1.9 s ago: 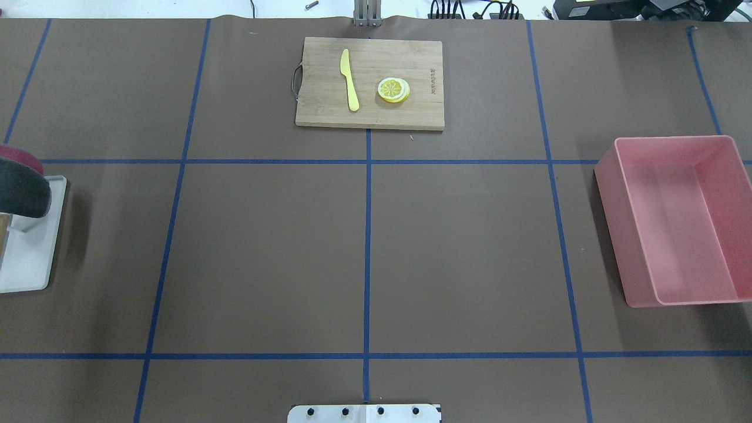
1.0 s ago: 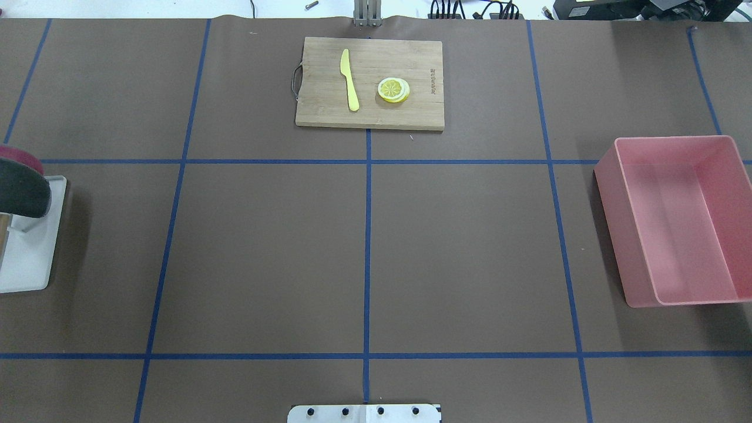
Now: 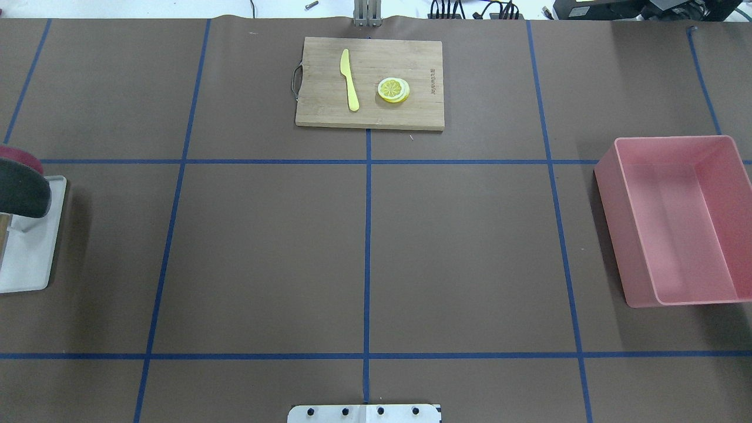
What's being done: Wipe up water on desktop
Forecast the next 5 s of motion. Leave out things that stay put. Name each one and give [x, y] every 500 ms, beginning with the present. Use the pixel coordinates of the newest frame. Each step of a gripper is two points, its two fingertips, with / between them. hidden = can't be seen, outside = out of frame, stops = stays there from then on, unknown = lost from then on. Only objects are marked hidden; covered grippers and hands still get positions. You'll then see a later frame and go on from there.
grey and pink cloth: [20, 183] [20, 183] [20, 183] [21, 183] [22, 180] [22, 177] [18, 170] [13, 140] [26, 94] [59, 59] [128, 49]
robot's left gripper: outside outside outside outside outside outside outside outside outside [14, 37]/[15, 35] [101, 22]/[102, 21]
robot's right gripper: outside outside outside outside outside outside outside outside outside [746, 161]/outside [588, 133]/[618, 111]

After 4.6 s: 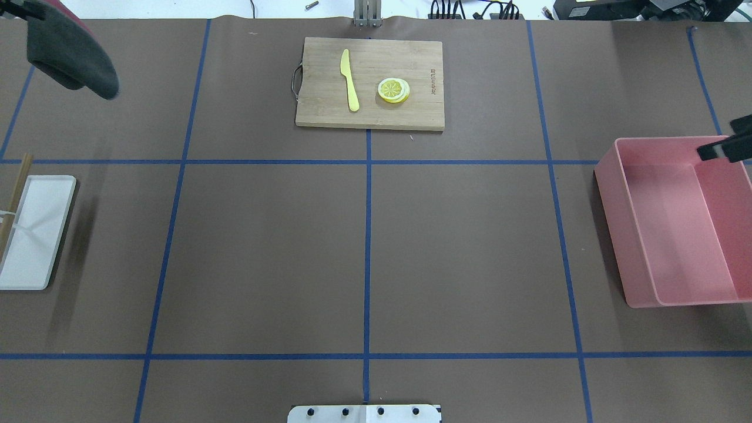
grey and pink cloth: [68, 49] [150, 49] [213, 57] [266, 69] [314, 92] [359, 115] [369, 141] [377, 158] [379, 162] [384, 162] [391, 162]
robot's left gripper: [39, 33]/[40, 31] [122, 21]/[124, 20] [203, 35]/[205, 34] [260, 53]/[261, 52] [312, 77]/[313, 76] [346, 94]/[347, 92] [359, 122]/[361, 121] [369, 138]/[371, 136] [370, 141]/[372, 139] [367, 142]/[368, 141] [357, 145]/[365, 136]
robot's right gripper: [704, 154]/[735, 129] [559, 126]/[592, 103] [477, 135]/[520, 115] [404, 180]/[451, 156] [373, 201]/[423, 173] [366, 200]/[417, 172] [370, 191]/[420, 165] [370, 188]/[420, 163] [376, 176]/[405, 162] [388, 170]/[390, 169] [387, 170]/[390, 170]

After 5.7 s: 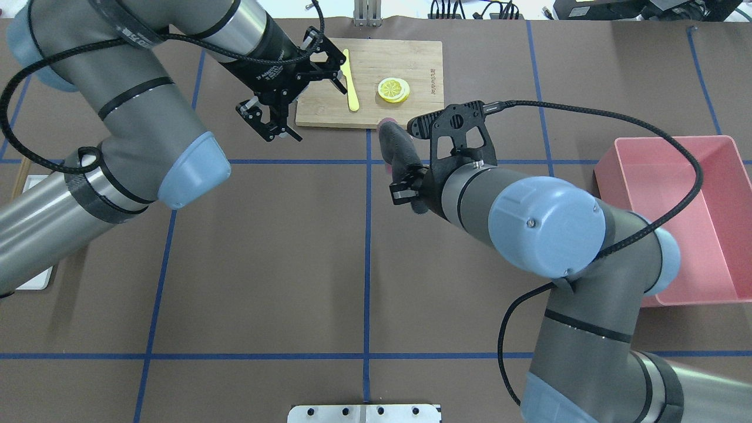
grey and pink cloth: [402, 161] [467, 165] [527, 170] [535, 183] hidden hidden [479, 251] [470, 256] [431, 266] [419, 251] [458, 232]
robot's left gripper: [299, 145]/[339, 103] [237, 125]/[276, 84] [160, 100]/[204, 65] outside/[57, 69] outside outside outside outside outside outside outside/[0, 57]
robot's right gripper: [409, 172]/[411, 171] [484, 152]/[486, 151] [529, 165]/[531, 164] [538, 176]/[540, 176] [533, 196]/[535, 195] [516, 224]/[517, 223] [480, 247]/[482, 246] [449, 260]/[451, 259] [418, 258]/[420, 258] [427, 243]/[429, 243] [478, 226]/[480, 226]

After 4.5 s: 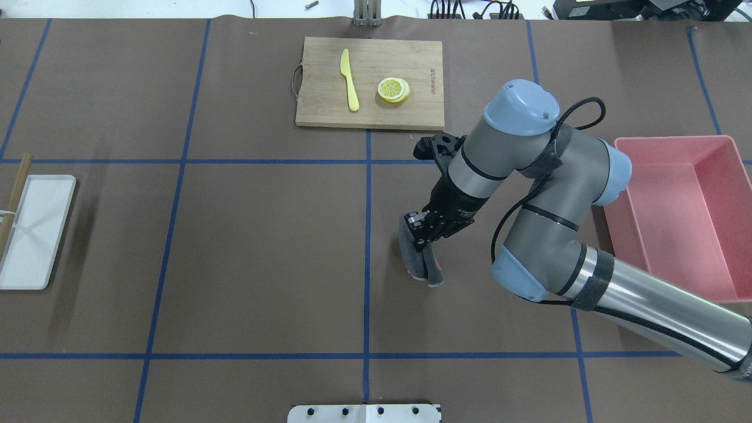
grey and pink cloth: [419, 251] [458, 232] [490, 217] [519, 208] [550, 201] [548, 212] [508, 243] [507, 225] [523, 188] [538, 152] [658, 137]
robot's right gripper: [427, 243]/[429, 243] [478, 226]/[480, 226] [506, 214]/[507, 214] [538, 197]/[540, 197] [575, 183]/[577, 182] [558, 206]/[560, 206] [502, 235]/[503, 235] [459, 261]/[461, 261] [462, 236]/[464, 236] [548, 153]/[551, 153] [682, 135]/[685, 135]

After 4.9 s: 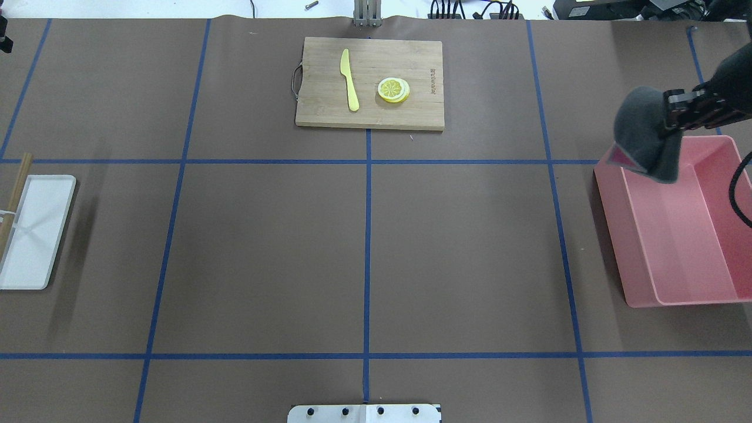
grey and pink cloth: [645, 135] [714, 144] [719, 152] [718, 160] [667, 196] stops
robot's left gripper: outside/[8, 61] outside/[9, 59] outside/[10, 59] outside/[10, 58] outside/[9, 55] outside outside outside outside outside outside
robot's right gripper: [658, 134]/[661, 134] [734, 144]/[736, 143] outside [734, 156]/outside [716, 158]/outside [748, 123]/outside outside outside outside outside outside

